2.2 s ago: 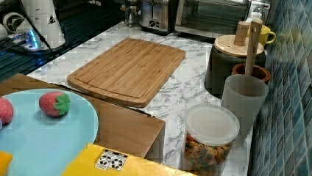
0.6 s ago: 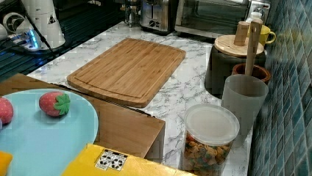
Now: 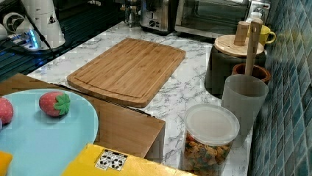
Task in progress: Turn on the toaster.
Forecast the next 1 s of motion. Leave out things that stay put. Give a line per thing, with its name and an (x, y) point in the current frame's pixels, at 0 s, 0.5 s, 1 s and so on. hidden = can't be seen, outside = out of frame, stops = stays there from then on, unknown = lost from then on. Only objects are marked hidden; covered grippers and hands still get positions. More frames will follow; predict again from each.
toaster lever: (152, 3) (152, 8) (152, 13)

